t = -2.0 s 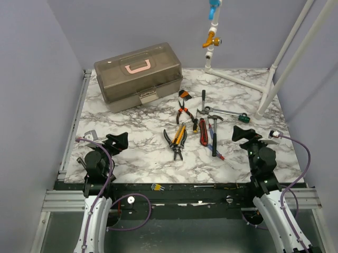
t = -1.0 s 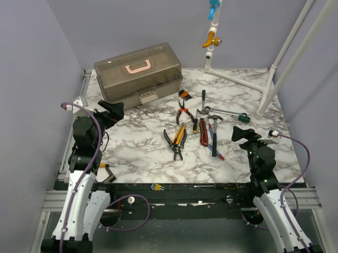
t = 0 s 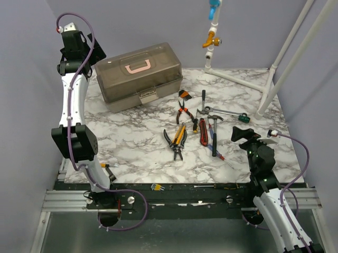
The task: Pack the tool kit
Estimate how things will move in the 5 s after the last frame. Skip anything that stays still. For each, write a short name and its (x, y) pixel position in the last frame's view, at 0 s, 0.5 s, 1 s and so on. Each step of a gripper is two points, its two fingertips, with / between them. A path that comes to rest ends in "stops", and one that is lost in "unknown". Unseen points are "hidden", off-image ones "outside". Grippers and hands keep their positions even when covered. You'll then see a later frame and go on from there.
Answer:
translucent brown toolbox with pink handle: (139, 77) (139, 77) (139, 77) (141, 79) (147, 81) (150, 84) (151, 84) (151, 84) (151, 84) (150, 86) (150, 94)
robot's left gripper: (83, 61)/(100, 52) (83, 49)/(99, 40) (94, 59)/(106, 51) (100, 64)/(109, 56) (110, 75)/(118, 68) (116, 82)/(126, 75) (113, 48)/(129, 46) (125, 60)/(139, 60) (129, 66)/(141, 65) (133, 68)/(139, 68) (131, 83)/(137, 84)

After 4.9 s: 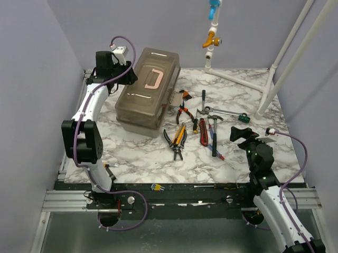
translucent brown toolbox with pink handle: (148, 92) (155, 100) (165, 107) (168, 109) stops
black-handled pliers: (176, 144) (181, 149) (189, 157) (192, 160) stops
yellow utility knife: (180, 134) (180, 135) (188, 138) (191, 139) stops
orange and black pliers: (184, 112) (184, 114) (192, 118) (195, 119) stops
hex key set in orange holder: (185, 95) (189, 97) (198, 98) (201, 98) (201, 98) (201, 98) (201, 98) (201, 98) (201, 98) (201, 98) hidden
black and yellow screwdriver: (195, 123) (195, 123) (201, 124) stops
robot's left gripper: (131, 79)/(137, 79) (136, 88)/(142, 89) (149, 95)/(157, 96) (145, 94)/(159, 95) (160, 90)/(172, 92) (174, 89)/(185, 91) (177, 95)/(188, 96) (180, 97)/(189, 97) (179, 97)/(185, 95) (178, 95)/(183, 93) (177, 92)/(182, 90)
robot's right gripper: (233, 127)/(247, 133) (218, 117)/(231, 122) (209, 114)/(219, 119) (202, 115)/(209, 120) (199, 113)/(207, 117) (200, 115)/(207, 118) (199, 115)/(207, 118) (200, 116)/(208, 119) (203, 105)/(212, 108) (196, 90)/(196, 90) (180, 98)/(180, 98)

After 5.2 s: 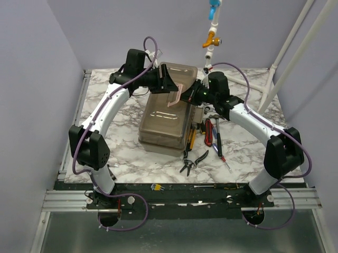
translucent brown toolbox with pink handle: (168, 109) (168, 109) (168, 109) (168, 109) (168, 109) (168, 109) (167, 108) (165, 107) (163, 105) (162, 104) (159, 103)
robot's left gripper: (169, 90)/(177, 88) (157, 89)/(168, 87) (158, 87)/(169, 83) (158, 85)/(168, 81) (165, 87)/(172, 84) (166, 87)/(167, 87) (165, 84)/(165, 84) (157, 79)/(157, 79) (152, 78)/(152, 78) (147, 76)/(147, 76) (136, 76)/(136, 75)
robot's right gripper: (178, 98)/(178, 98) (168, 97)/(168, 97) (168, 98)/(168, 98) (167, 96)/(167, 96) (168, 95)/(168, 95) (184, 95)/(184, 95) (204, 101)/(207, 102) (199, 111)/(208, 114) (189, 120)/(198, 123) (188, 127)/(194, 130) (191, 127)/(191, 127)

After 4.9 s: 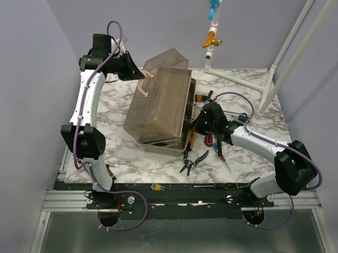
translucent brown toolbox with pink handle: (161, 103) (153, 101) (147, 102) (145, 104) (144, 106) (143, 106) (142, 105) (139, 104) (139, 104) (140, 103) (141, 100)
robot's left gripper: (142, 76)/(142, 76) (117, 77)/(118, 77) (104, 86)/(110, 81) (99, 94)/(103, 85) (100, 103)/(104, 94) (96, 96)/(101, 88) (76, 75)/(88, 64) (99, 112)/(115, 106) (121, 148)/(134, 145) (134, 153)/(146, 149) (139, 146)/(151, 143)
robot's right gripper: (190, 127)/(191, 127) (192, 126)/(193, 126) (192, 126)/(192, 126) (192, 126)/(192, 126) (192, 126)/(192, 126) (191, 127)/(191, 127) (188, 126)/(189, 126) (185, 121)/(189, 124) (184, 123)/(195, 126) (185, 128)/(195, 130) (181, 128)/(191, 130)

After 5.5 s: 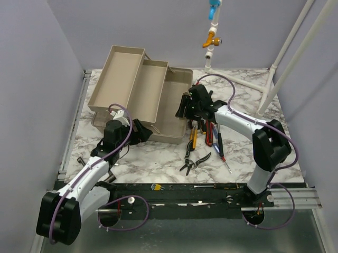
black-handled pliers: (193, 160) (193, 160) (193, 160) (193, 160) (193, 161) (191, 156) (185, 144) (175, 132) (165, 124) stops
robot's left gripper: (140, 134)/(152, 131) (153, 139)/(165, 143) (166, 148)/(177, 156) (166, 147)/(177, 156) (165, 144)/(175, 154) (162, 144)/(172, 155) (155, 142)/(166, 153) (153, 141)/(164, 151) (153, 141)/(164, 151) (153, 142)/(165, 151) (157, 144)/(168, 155)
robot's right gripper: (176, 116)/(187, 118) (193, 117)/(206, 120) (211, 148)/(222, 154) (206, 153)/(216, 160) (207, 157)/(210, 158) (202, 150)/(203, 150) (199, 125)/(200, 125) (189, 104)/(189, 104) (175, 113)/(176, 113) (165, 113)/(172, 115) (182, 111)/(189, 112)

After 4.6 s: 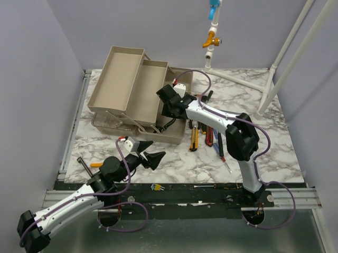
claw hammer with black grip: (219, 134) (219, 134) (219, 134) (219, 134) (219, 132) (213, 118) (186, 104) (173, 104) (166, 98) (165, 102) (166, 102)
robot's left gripper: (153, 142)/(165, 151) (159, 145)/(170, 156) (160, 145)/(170, 156) (160, 145)/(170, 156) stops
robot's right gripper: (166, 113)/(172, 114) (190, 113)/(197, 115) (219, 133)/(229, 136) (217, 141)/(227, 144) (220, 142)/(222, 143) (214, 129)/(216, 130) (183, 111)/(186, 111) (170, 113)/(173, 114) (163, 105)/(165, 106) (163, 102)/(171, 105) (173, 95)/(182, 97)

